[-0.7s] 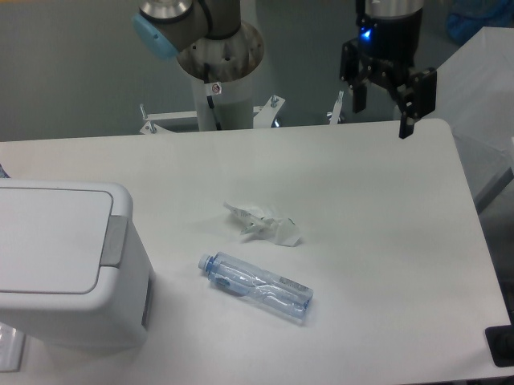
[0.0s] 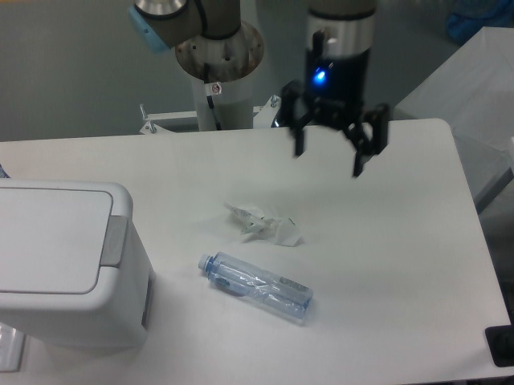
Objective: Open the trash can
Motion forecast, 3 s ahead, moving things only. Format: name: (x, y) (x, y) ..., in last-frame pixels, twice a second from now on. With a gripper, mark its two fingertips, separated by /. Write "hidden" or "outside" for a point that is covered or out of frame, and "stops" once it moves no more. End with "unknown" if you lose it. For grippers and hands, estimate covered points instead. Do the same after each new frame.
gripper: (362, 163)/(310, 144) (273, 220)/(210, 212) (211, 247)/(146, 243) (188, 255)/(123, 252) (185, 257)/(120, 253) (186, 259)/(122, 255) (187, 261)/(123, 257)

